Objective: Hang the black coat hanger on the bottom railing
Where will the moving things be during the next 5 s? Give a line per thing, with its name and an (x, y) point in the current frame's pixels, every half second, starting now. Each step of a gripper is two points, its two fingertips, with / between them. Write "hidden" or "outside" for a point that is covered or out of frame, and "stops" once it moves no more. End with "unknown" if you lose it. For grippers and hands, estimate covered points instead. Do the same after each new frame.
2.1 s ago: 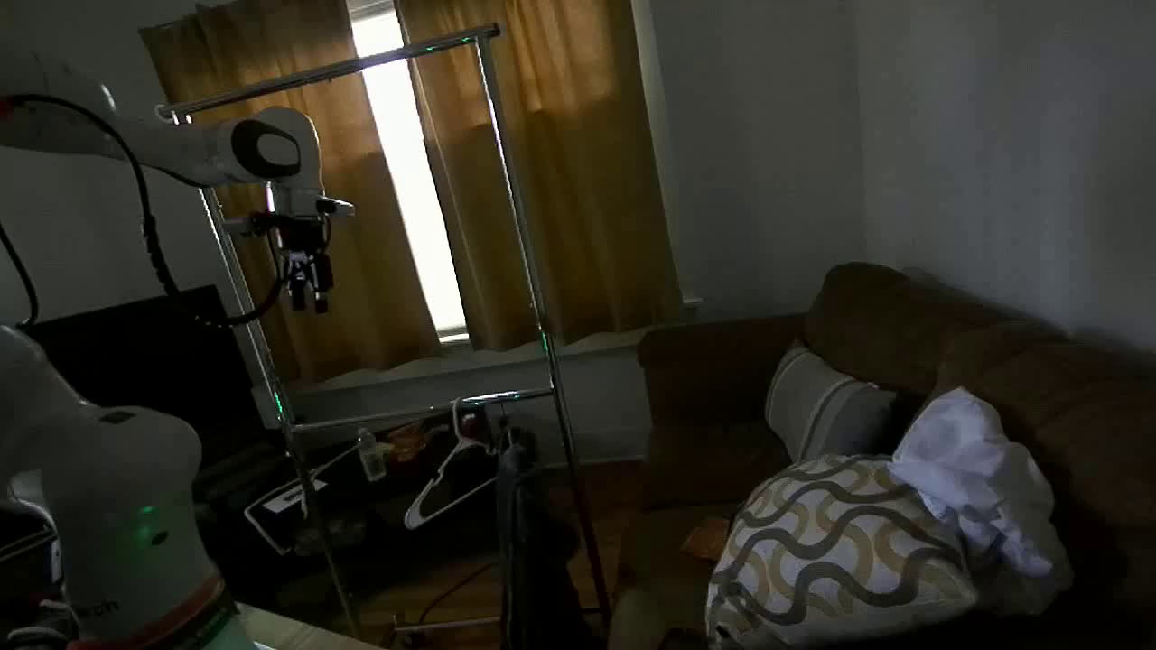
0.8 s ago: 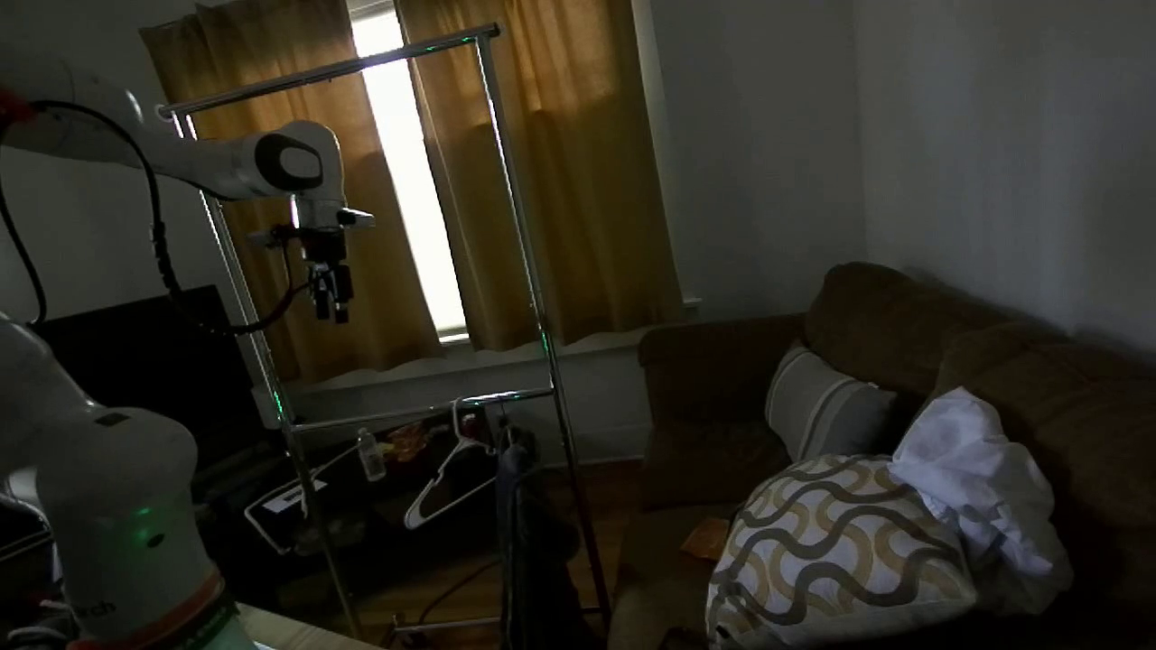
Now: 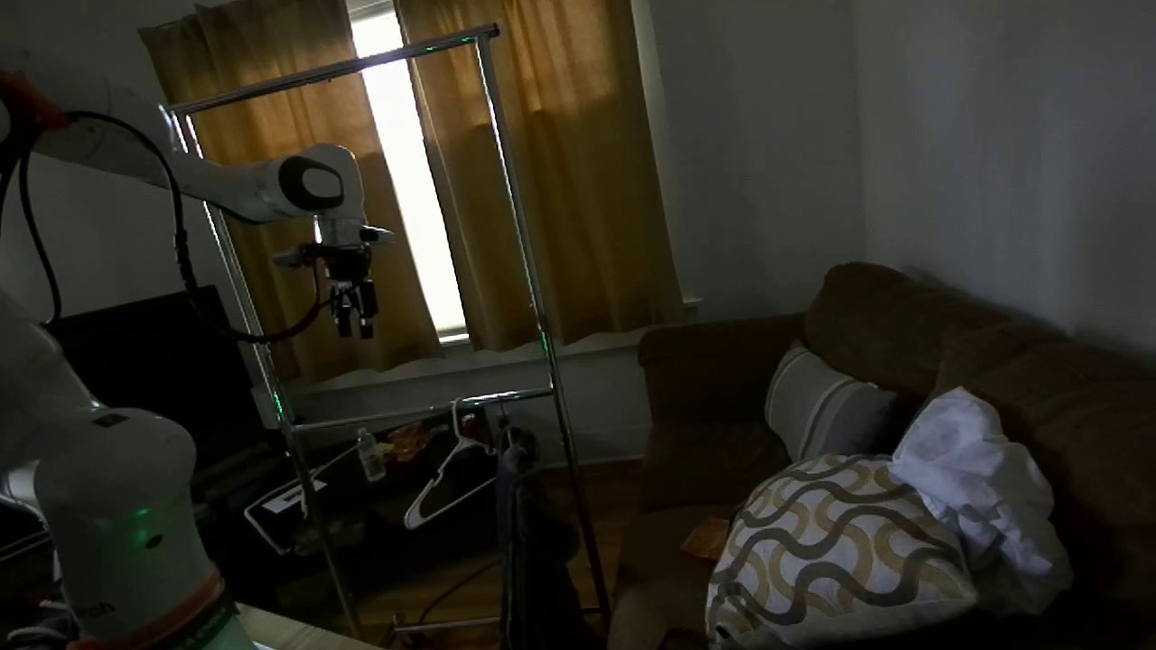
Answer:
gripper: (369, 338)/(349, 337) (401, 353)/(391, 352) (439, 404)/(446, 391) (443, 417)/(454, 401) (477, 456)/(500, 435) (540, 535)/(568, 506) (577, 596)/(607, 561) (591, 601)/(620, 566) outside/(639, 632) outside outside

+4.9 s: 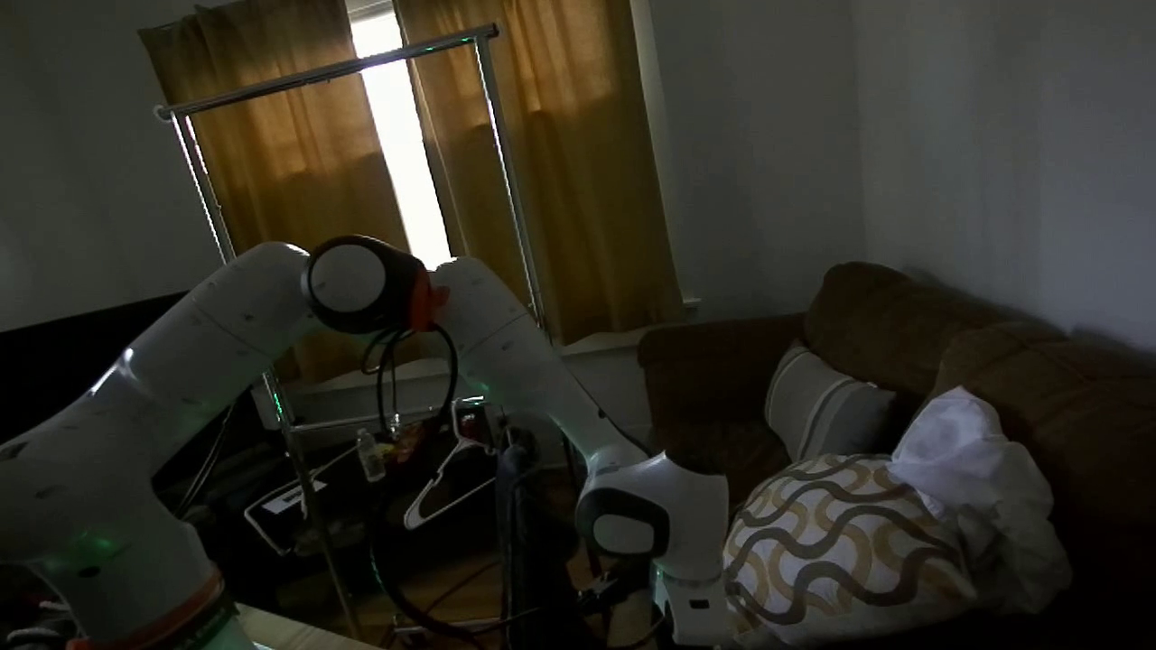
black coat hanger: hidden hidden hidden (625, 630) (614, 599) (593, 541) (571, 493) (543, 457) (519, 425) (493, 429) (490, 431)
gripper: outside outside outside outside (599, 578)/(602, 576) (552, 505)/(554, 503) (552, 503)/(554, 501) (525, 453)/(527, 452) (503, 421)/(505, 420) (476, 434)/(479, 433) (476, 432)/(479, 431)

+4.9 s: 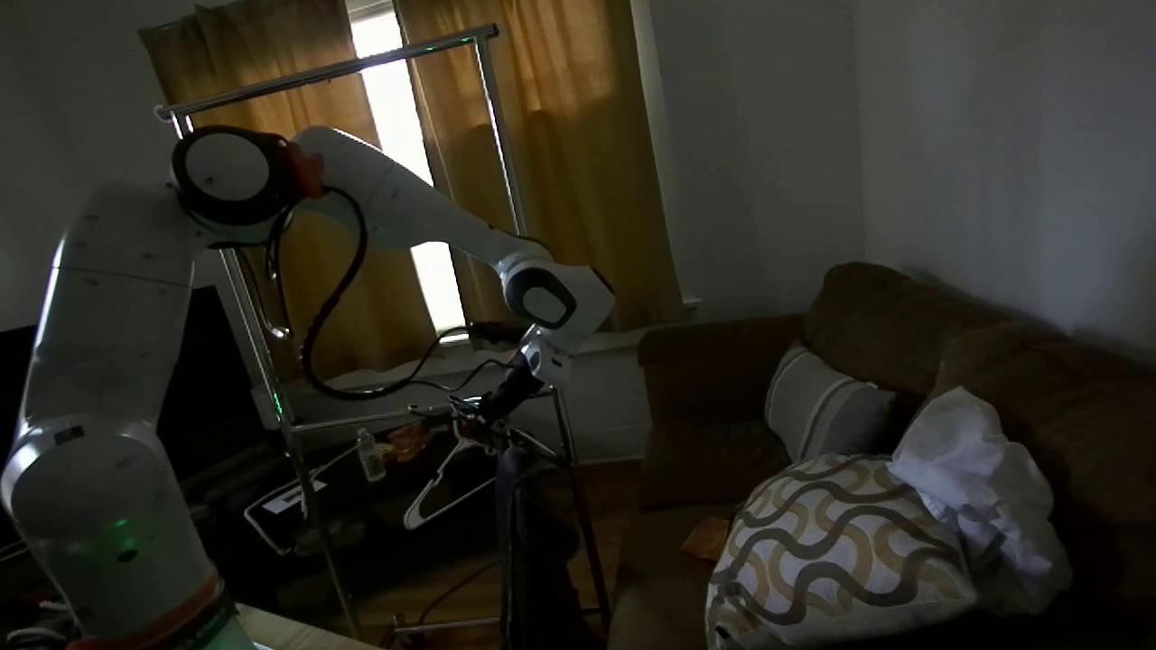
black coat hanger: (491, 430) (480, 439) (475, 448) (472, 447) (470, 446) (468, 454) (467, 461) (466, 468) stops
gripper: (476, 432)/(479, 431) (475, 442)/(479, 442) (475, 441)/(479, 442) (474, 441)/(477, 442) (459, 434)/(463, 435) (458, 432)/(461, 434) (455, 439)/(458, 441) (467, 432)/(469, 435) (470, 433)/(473, 436) (471, 442)/(473, 444) (460, 442)/(462, 445)

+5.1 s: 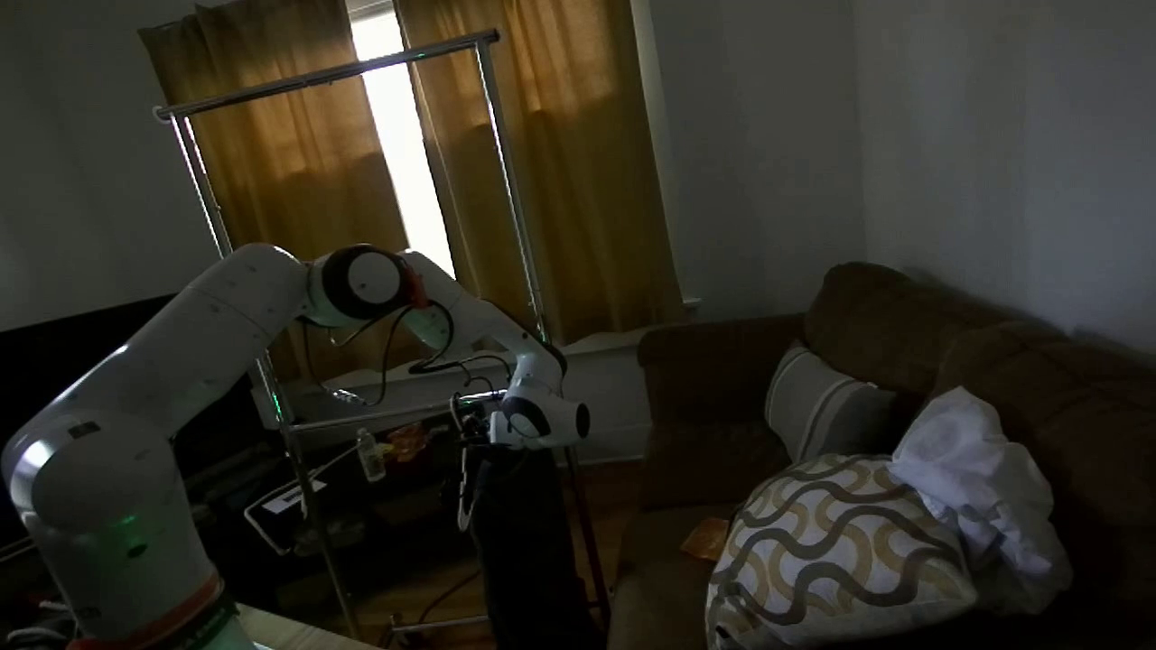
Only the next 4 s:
gripper: (457, 443)/(458, 445) (449, 445)/(451, 448) (448, 434)/(459, 451) (454, 430)/(478, 454) (457, 434)/(489, 447) (453, 430)/(489, 429) (447, 429)/(479, 418) (450, 430)/(471, 413) (462, 429)/(467, 410)

